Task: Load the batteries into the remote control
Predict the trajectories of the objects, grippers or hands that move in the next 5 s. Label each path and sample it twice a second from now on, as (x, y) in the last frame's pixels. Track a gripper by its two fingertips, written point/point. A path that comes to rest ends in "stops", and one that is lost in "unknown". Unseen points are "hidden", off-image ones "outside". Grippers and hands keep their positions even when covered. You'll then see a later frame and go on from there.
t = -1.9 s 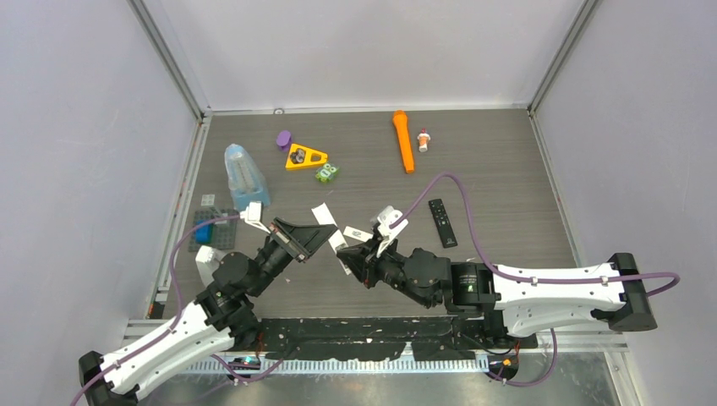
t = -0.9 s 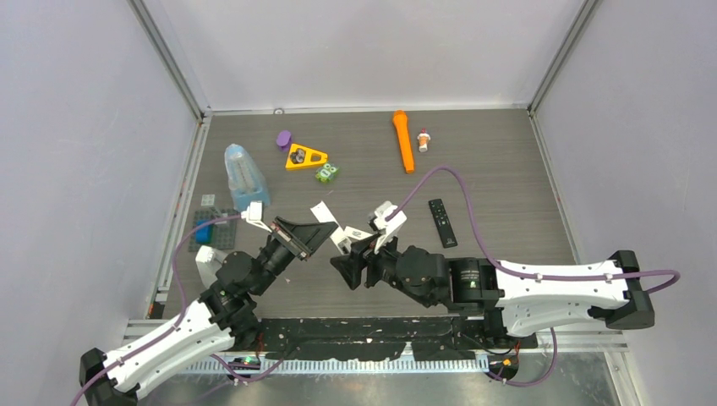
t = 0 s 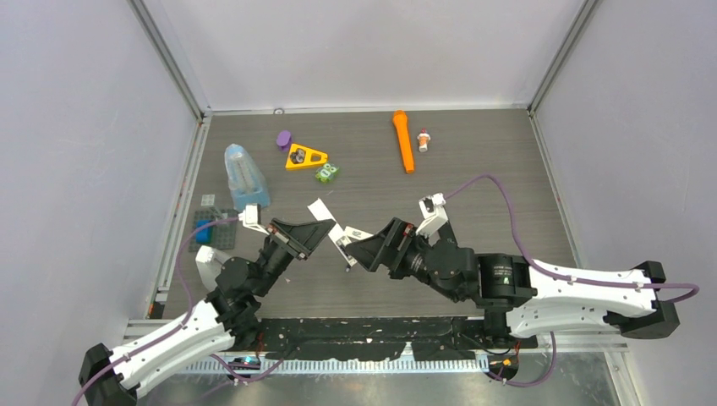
white remote control: (333, 232) (335, 230) (336, 231) (336, 231) (335, 235) (346, 243) (367, 249) (371, 251) (358, 249) (327, 239) (326, 241)
small black battery: (344, 250) hidden hidden hidden (344, 256) (354, 260) (373, 266) (381, 270) (379, 272) (379, 275) hidden
robot's left gripper: (333, 219)/(333, 218) (335, 218)/(335, 217) (336, 217)/(335, 218) (337, 217)/(336, 217) (333, 221)/(333, 220) (340, 238)/(345, 236) (368, 241)/(376, 240) (368, 243)/(376, 243) (357, 240)/(366, 241) (320, 228)/(328, 226) (311, 231)/(320, 229)
robot's right gripper: (348, 245)/(371, 250) (342, 245)/(363, 256) (340, 236)/(359, 250) (333, 242)/(352, 253) (349, 240)/(370, 242) (360, 258)/(385, 248) (384, 271)/(406, 266) (395, 269)/(412, 271) (385, 269)/(401, 271) (373, 266)/(383, 266) (380, 265)/(382, 265)

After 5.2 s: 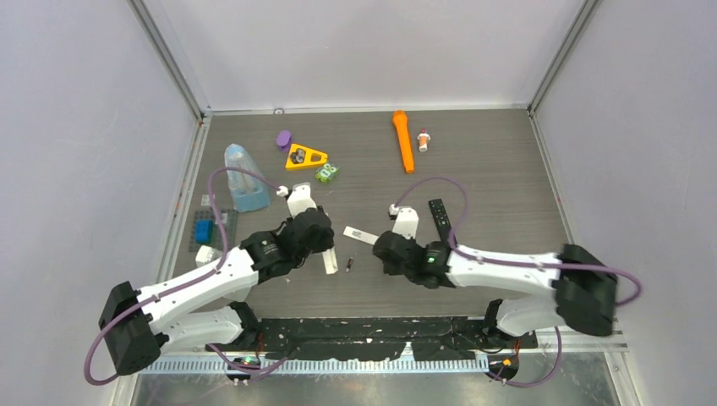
white remote control: (326, 242) (354, 242) (370, 240) (369, 236) stops
robot's left gripper: (323, 232)/(331, 230) (362, 230)/(367, 229) (371, 229)/(374, 227) (367, 223)/(369, 221) stops
robot's right gripper: (386, 259)/(388, 259) (370, 230)/(372, 229) (365, 232)/(367, 232) (373, 229)/(375, 228) (368, 240)/(370, 239) (362, 243)/(374, 237) (371, 235)/(395, 226) (373, 243)/(397, 245) (363, 238)/(384, 246) (362, 231)/(379, 242) (361, 233)/(377, 244)

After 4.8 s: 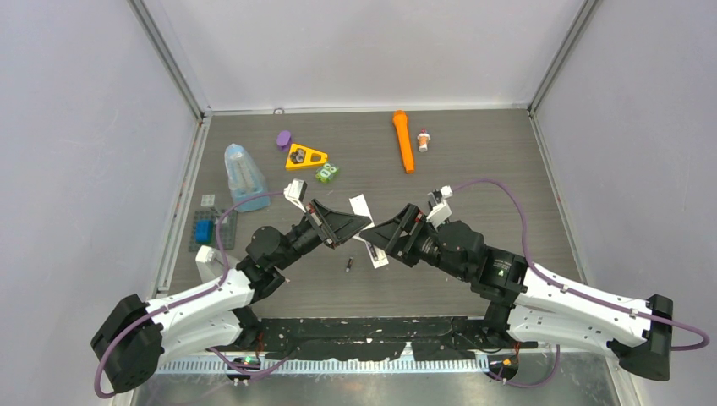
white remote control: (369, 231) (369, 231) (369, 230) (363, 231) (357, 233) (352, 235) (350, 236) (337, 240) (311, 250) (305, 252) (303, 252)
small black battery: (374, 251) (374, 252) (374, 251) (368, 252) (363, 254) (357, 255) (356, 255) (344, 258) (319, 267) (313, 269) (310, 269)
robot's left gripper: (369, 218)/(369, 217) (369, 218)/(369, 217) (368, 216)/(368, 214) (366, 214)/(366, 212) (360, 215)/(359, 213) (350, 222)/(349, 221) (349, 223)/(349, 221) (343, 224)/(343, 223) (306, 239)/(311, 238) (298, 241)/(303, 240) (298, 242)/(304, 240)
robot's right gripper: (362, 233)/(378, 244) (361, 236)/(374, 247) (362, 237)/(371, 246) (362, 238)/(368, 244) (363, 238)/(375, 247) (355, 252)/(367, 255) (355, 255)/(360, 256) (353, 254)/(368, 257) (359, 260)/(376, 260) (340, 266)/(357, 264) (347, 268)/(356, 267)

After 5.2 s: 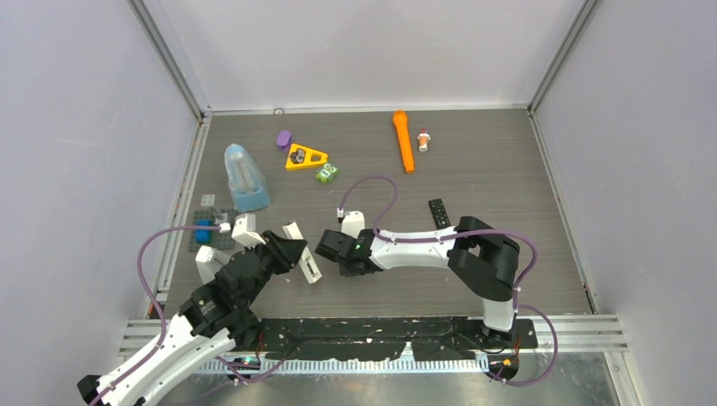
white remote control: (303, 252) (317, 252) (333, 251) (351, 248) (345, 244) stops
small black battery: (310, 269) (323, 269) (337, 268) (355, 266) (351, 261) stops
small black battery: hidden hidden (354, 276) (363, 263) (361, 253) (354, 259) stops
robot's left gripper: (298, 242)/(304, 240) (303, 242)/(309, 241) (337, 239)/(341, 239) (351, 237)/(352, 236) (342, 232)/(343, 230) stops
robot's right gripper: (350, 267)/(353, 267) (353, 271)/(355, 270) (357, 285)/(357, 282) (368, 262)/(370, 260) (367, 262)/(369, 261) (358, 263)/(360, 261) (357, 263)/(365, 258) (362, 259)/(370, 254) (363, 271)/(369, 267) (358, 266)/(361, 264) (358, 264)/(359, 263)

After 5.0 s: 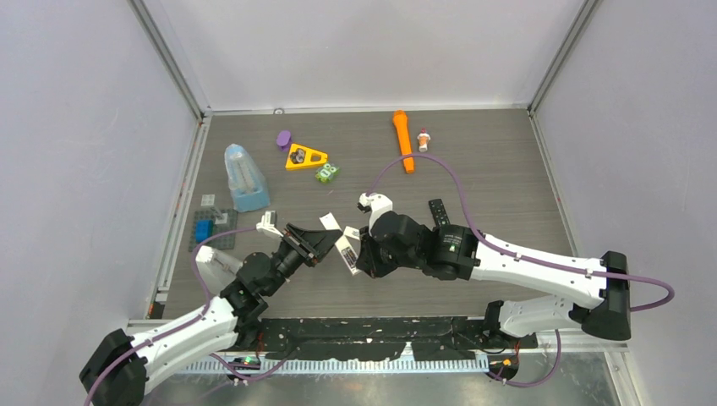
white remote control: (341, 244) (341, 246) (341, 247) (343, 251) (338, 249) (343, 254) (352, 274) (355, 284) stops
small black battery: (348, 261) (350, 262) (349, 264) (348, 269) hidden hidden hidden hidden hidden (370, 287) (370, 287)
small black battery: (352, 259) (353, 260) (353, 262) (352, 268) hidden hidden hidden hidden hidden (371, 284) (371, 284)
robot's left gripper: (339, 233)/(340, 230) (339, 234)/(340, 231) (339, 236)/(340, 234) (342, 239)/(344, 240) (335, 237)/(338, 236) (326, 243)/(336, 237) (295, 248)/(313, 238) (283, 246)/(303, 238) (282, 246)/(304, 239) (291, 245)/(313, 238) (308, 257)/(327, 251)
robot's right gripper: (358, 264)/(359, 263) (353, 261)/(354, 260) (356, 255)/(362, 252) (355, 262)/(378, 246) (335, 274)/(358, 256) (344, 270)/(353, 263) (367, 287)/(372, 276) (376, 295)/(378, 283) (375, 300)/(378, 274) (376, 244)/(389, 228) (379, 275)/(382, 273)

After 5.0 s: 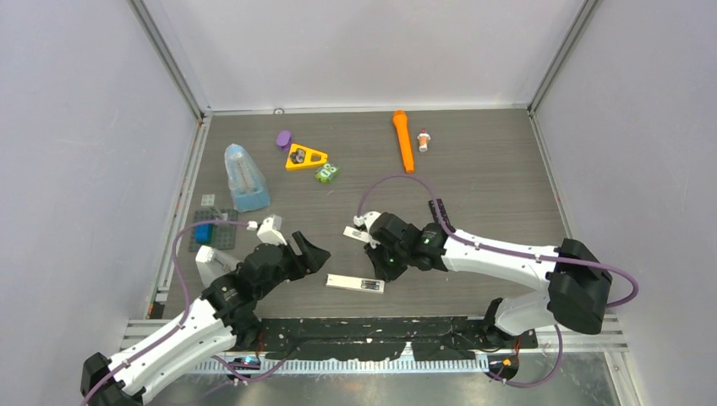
white remote control: (355, 284) (355, 283) (354, 283) (354, 282) (354, 281) (352, 278) (348, 274) stops
small black battery: (370, 287) (369, 287) (369, 286) hidden hidden hidden hidden (358, 275) stops
small black battery: (371, 284) (371, 283) (370, 283) hidden hidden hidden hidden (360, 271) stops
robot's left gripper: (309, 258)/(328, 252) (313, 263)/(331, 256) (314, 262)/(331, 255) (303, 252)/(322, 246) (283, 240)/(303, 234) (281, 240)/(301, 234) (281, 240)/(302, 233) (304, 236)/(330, 232) (329, 230)/(351, 227) (344, 228)/(361, 225) (344, 225)/(361, 222)
robot's right gripper: (378, 276)/(380, 274) (372, 283)/(373, 282) (370, 282)/(371, 281) (354, 281)/(373, 260) (355, 292)/(362, 270) (351, 284)/(354, 273) (347, 277)/(358, 253) (381, 246)/(406, 245) (387, 242)/(408, 250) (379, 239)/(394, 246) (380, 239)/(394, 245)

